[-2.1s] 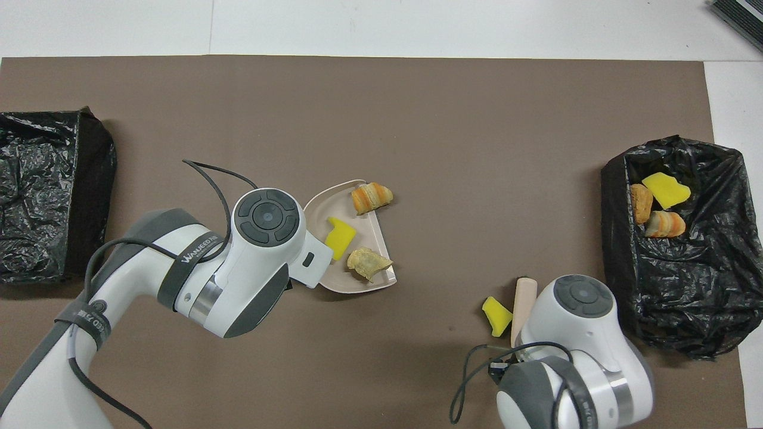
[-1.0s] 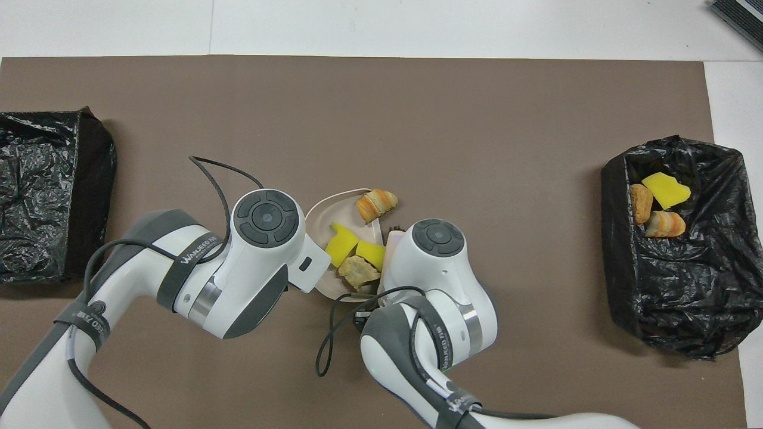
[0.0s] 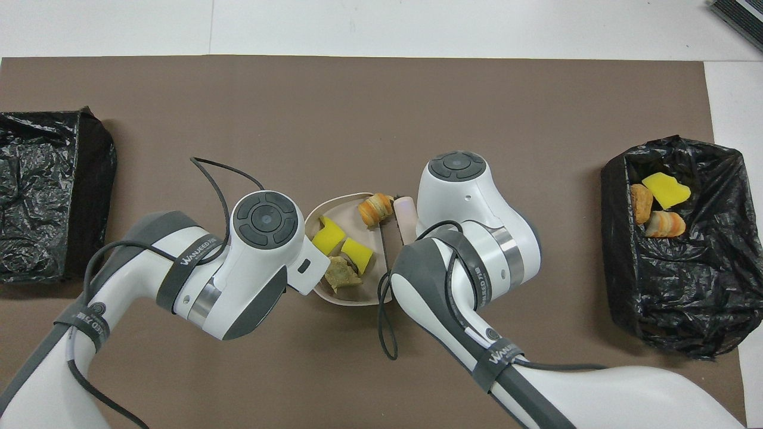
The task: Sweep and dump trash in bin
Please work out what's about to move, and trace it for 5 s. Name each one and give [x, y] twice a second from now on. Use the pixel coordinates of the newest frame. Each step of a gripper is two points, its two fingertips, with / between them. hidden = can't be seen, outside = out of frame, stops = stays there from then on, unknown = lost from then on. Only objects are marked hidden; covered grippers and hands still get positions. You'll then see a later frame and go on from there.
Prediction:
beige dustpan: [334, 251] [334, 251] [331, 251] [319, 245] [294, 233] [220, 219] [95, 203] [19, 199] [1, 198] hidden hidden
beige hand brush: [416, 261] [434, 242] [408, 253] [409, 266] [443, 285] [408, 335] hidden hidden hidden hidden hidden
striped croissant piece: [377, 209] [378, 209] [358, 217] [336, 224] [317, 214] [247, 200] [125, 184] hidden hidden [14, 179] [28, 172]
yellow sponge piece: [328, 235] [328, 235] [325, 237] [310, 236] [284, 225] [206, 212] [78, 199] hidden hidden [0, 194] [1, 195]
yellow sponge piece: [356, 255] [356, 255] [353, 255] [338, 252] [316, 244] [245, 232] [123, 220] hidden hidden [14, 222] [14, 220]
pale bread chunk: [341, 274] [341, 274] [339, 275] [326, 272] [299, 260] [224, 250] [100, 240] hidden hidden [6, 247] [5, 247]
robot's left gripper: [276, 266]/[274, 252] [276, 267]/[274, 252] [275, 266]/[273, 251] [270, 258]/[269, 243] [243, 243]/[243, 228] [144, 228]/[145, 211] [19, 215]/[19, 197] outside outside outside outside
robot's right gripper: [438, 308]/[426, 312] [458, 273]/[447, 277] [427, 302]/[417, 308] [459, 299]/[449, 306] [494, 302]/[483, 308] [427, 365]/[413, 368] [374, 405]/[359, 406] outside stops

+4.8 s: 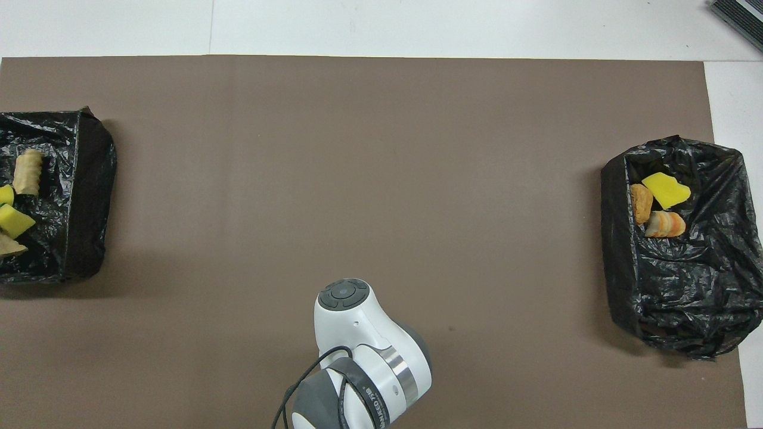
beige dustpan: hidden hidden hidden [45, 179] [180, 178] [285, 181] [331, 184] [349, 196] [357, 207] stops
robot's left gripper: outside outside outside outside [123, 209]/[115, 195] [258, 233]/[244, 226] [329, 237]/[314, 235] [345, 246]/[331, 244] [359, 260]/[332, 256] [281, 232]/[232, 232] [172, 211]/[115, 204]
robot's right gripper: outside outside outside [367, 415]/[325, 419] [407, 347]/[359, 344] [492, 276]/[447, 273] [530, 229]/[482, 231] [578, 201]/[527, 201] [642, 185]/[590, 187] [722, 193]/[663, 197] [748, 210]/[684, 213]

